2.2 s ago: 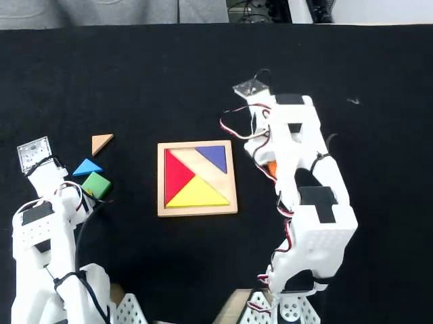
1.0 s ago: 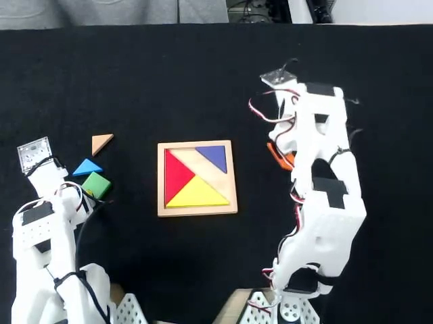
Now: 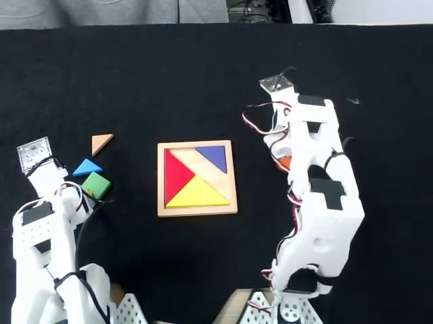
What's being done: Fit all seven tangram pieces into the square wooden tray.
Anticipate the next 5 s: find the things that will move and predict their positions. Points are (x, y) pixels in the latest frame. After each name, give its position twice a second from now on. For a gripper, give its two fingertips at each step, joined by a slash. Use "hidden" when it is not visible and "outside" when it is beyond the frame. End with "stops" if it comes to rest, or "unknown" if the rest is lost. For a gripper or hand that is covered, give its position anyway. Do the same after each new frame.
orange parallelogram: (283, 158) (279, 154) (234, 174) (222, 181) (220, 184) (219, 186) (220, 185) stops
right gripper: (277, 161)/(293, 155) (273, 156)/(289, 150) (225, 172)/(243, 169) (213, 178)/(231, 176) (211, 181)/(230, 179) (210, 184)/(229, 181) (211, 182)/(229, 179) (212, 179)/(230, 177) (209, 182)/(228, 178) (210, 183)/(228, 179) (214, 182)/(231, 178)

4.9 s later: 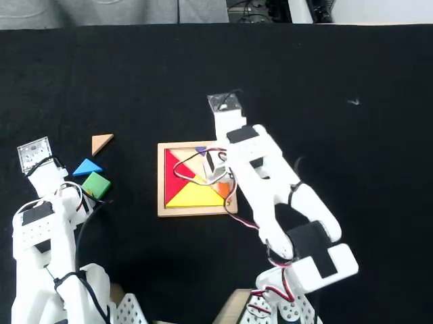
small tan triangle: (99, 142) (99, 142) (99, 142) (99, 142) (99, 142) (99, 142) (98, 142) (100, 140) (126, 142) (191, 172) (200, 173)
left gripper: (87, 200)/(91, 194) (86, 197)/(90, 191) (82, 180)/(88, 175) (87, 158)/(101, 161) (91, 140)/(110, 150) (91, 140)/(107, 149) (91, 139)/(103, 144) (94, 137)/(106, 141) (121, 138)/(136, 142) (186, 167)/(200, 170) (195, 169)/(210, 171)
right gripper: (214, 181)/(231, 178) (216, 185)/(232, 181) (221, 190)/(237, 186) (221, 189)/(237, 186) (221, 189)/(237, 185) (221, 188)/(237, 184) (221, 188)/(237, 184) (226, 186)/(242, 183) (254, 180)/(269, 179) (288, 173)/(303, 175) (290, 173)/(304, 174)

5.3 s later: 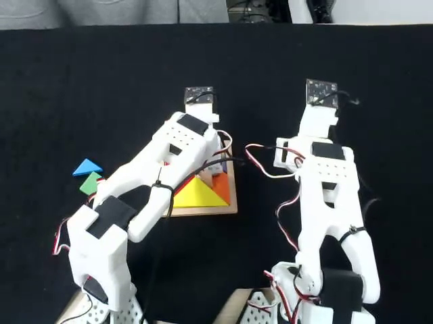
left gripper: (201, 169)/(216, 171) (201, 169)/(218, 170) (195, 157)/(207, 158) (195, 160)/(205, 161) (156, 167)/(168, 172) (88, 170)/(104, 182) (84, 180)/(106, 198) (87, 181)/(106, 196) (90, 182)/(107, 194) (103, 178)/(119, 188) (133, 166)/(148, 175)

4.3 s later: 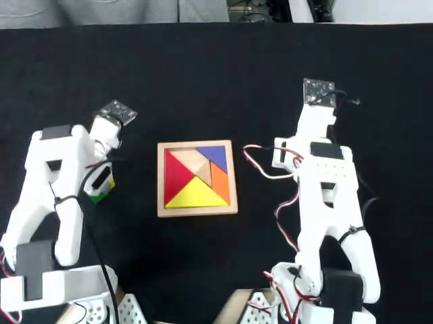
green square: (99, 190) hidden hidden (191, 161) (196, 161) (200, 163) (202, 164) (196, 161) stops
left gripper: (91, 183)/(107, 193) (121, 171)/(136, 180) (151, 159)/(166, 167) (183, 155)/(198, 164) (189, 154)/(205, 163) (193, 155)/(208, 165) (195, 157)/(211, 167) (189, 153)/(203, 162) (185, 152)/(196, 161) (184, 154)/(193, 163) (183, 154)/(191, 163)

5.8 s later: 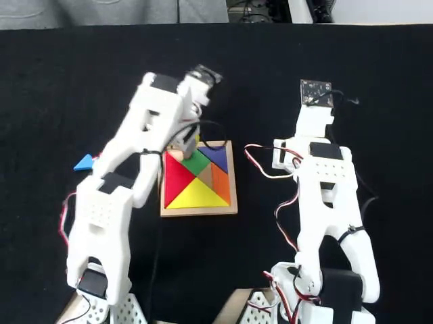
small blue triangle: (88, 163) (88, 163) (88, 163) (79, 165) (75, 166) (74, 166) (75, 165) (84, 165) (87, 167) hidden hidden
left gripper: (181, 151)/(188, 159) (104, 146)/(117, 150) (74, 165)/(97, 157) (68, 185)/(91, 159) (62, 186)/(81, 156) (63, 180)/(77, 155) (65, 174)/(80, 153) (71, 169)/(94, 155) (77, 173)/(109, 163) (82, 169)/(101, 163) (71, 146)/(88, 142)

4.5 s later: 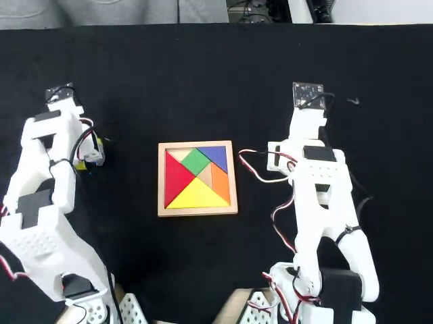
small blue triangle: hidden hidden (53, 125) (53, 125) (69, 140) (76, 158) (78, 165) hidden hidden (97, 157) (107, 156)
left gripper: (82, 169)/(101, 163) (71, 146)/(88, 142) (39, 121)/(52, 107) (41, 126)/(54, 115) (59, 138)/(73, 134) (65, 146)/(80, 145) (60, 169)/(73, 166) (76, 176)/(89, 173) (84, 167)/(99, 164) (77, 160)/(92, 157) (86, 161)/(100, 157)

